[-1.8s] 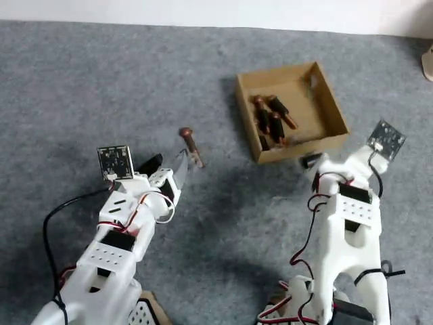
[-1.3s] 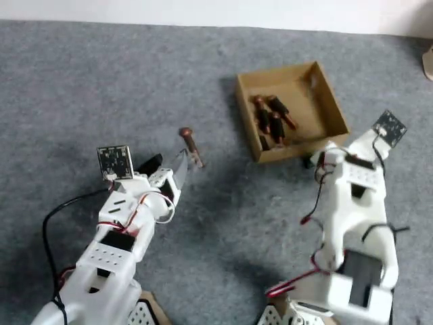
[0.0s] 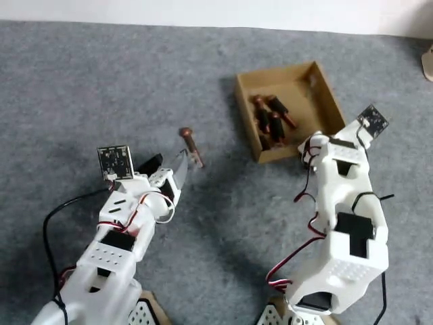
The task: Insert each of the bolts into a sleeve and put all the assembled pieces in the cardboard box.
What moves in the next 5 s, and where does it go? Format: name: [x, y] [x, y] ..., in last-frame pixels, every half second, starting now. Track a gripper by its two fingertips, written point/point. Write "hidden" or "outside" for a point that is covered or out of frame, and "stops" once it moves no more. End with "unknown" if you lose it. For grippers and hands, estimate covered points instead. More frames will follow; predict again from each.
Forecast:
copper bolt: [191, 147] [191, 147] [191, 147] [191, 147] [191, 147] [187, 144] [181, 132] [183, 123] [211, 127] [215, 139] [219, 146]
black sleeve: [312, 160] [301, 176] [283, 202] [274, 204] hidden [270, 172] [255, 169] [240, 168] [232, 176] stops
left gripper: [160, 155]/[185, 150] [160, 160]/[184, 153] [159, 167]/[182, 158] [166, 156]/[188, 149] [176, 149]/[197, 142] [182, 146]/[191, 143] [176, 131]/[186, 129] [179, 120]/[188, 117] [207, 122]/[217, 119] [211, 135]/[221, 132] [214, 140]/[224, 138]
right gripper: [306, 156]/[314, 167] [297, 171]/[304, 182] [279, 196]/[286, 207] [271, 197]/[280, 204] [271, 188]/[281, 192] [260, 167]/[273, 166] [246, 165]/[261, 162] [233, 166]/[248, 161] [224, 176]/[239, 169] stops

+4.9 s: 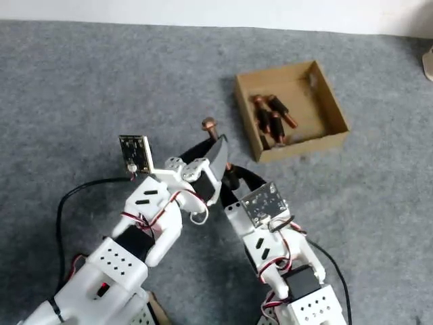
copper bolt: [219, 144] [223, 153] [231, 162] [250, 168] [269, 156] [285, 125] hidden hidden [288, 126] stops
black sleeve: [231, 177] [231, 178] [234, 174] [250, 171] [269, 158] [285, 126] hidden hidden [288, 126] stops
left gripper: [213, 138]/[223, 135] [219, 149]/[229, 147] [219, 154]/[237, 156] [199, 150]/[238, 161] [182, 145]/[186, 146] [141, 148]/[144, 149] [134, 157]/[138, 158] [127, 179]/[131, 181] [123, 202]/[127, 204] [118, 224]/[122, 225] [118, 224]/[122, 225]
right gripper: [222, 176]/[237, 169] [222, 176]/[237, 169] [227, 170]/[241, 165] [242, 163]/[257, 159] [261, 153]/[276, 149] [278, 121]/[292, 119] [279, 119]/[293, 118] [278, 138]/[296, 137] [276, 183]/[292, 183] [274, 215]/[283, 215] [280, 226]/[286, 227]

